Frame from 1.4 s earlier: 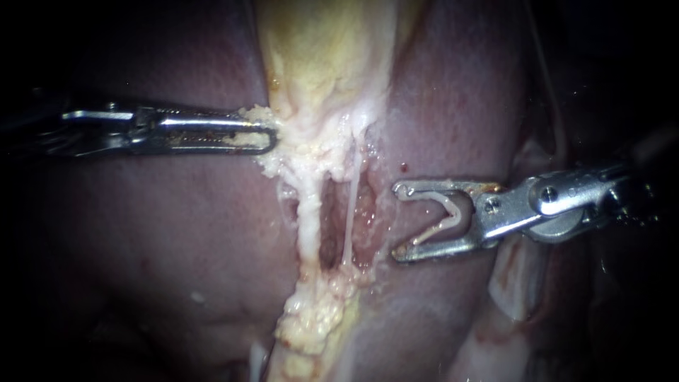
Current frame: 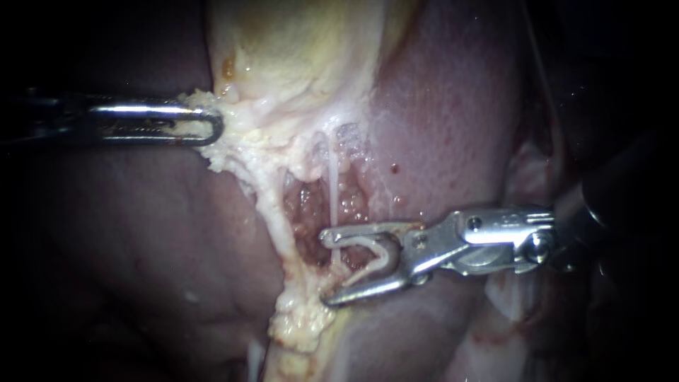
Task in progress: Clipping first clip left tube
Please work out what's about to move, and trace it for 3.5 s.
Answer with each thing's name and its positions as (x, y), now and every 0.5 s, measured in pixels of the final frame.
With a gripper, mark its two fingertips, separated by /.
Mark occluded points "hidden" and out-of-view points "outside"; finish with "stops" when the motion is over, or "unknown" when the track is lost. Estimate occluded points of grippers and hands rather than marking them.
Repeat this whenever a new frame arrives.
white plastic surgical clip: (359, 259) (352, 248) (317, 276) (286, 290) (278, 300) (273, 306) (268, 305) (265, 297)
thick white tube (cystic duct): (276, 226) (276, 226) (275, 228) (273, 233) (268, 240) stops
right gripper: (321, 236)/(325, 302) (317, 228)/(319, 286) (286, 255)/(286, 317) (245, 272)/(256, 329) (237, 280)/(243, 337) (235, 297)/(238, 330) (232, 303)/(232, 319) (228, 296)/(227, 309)

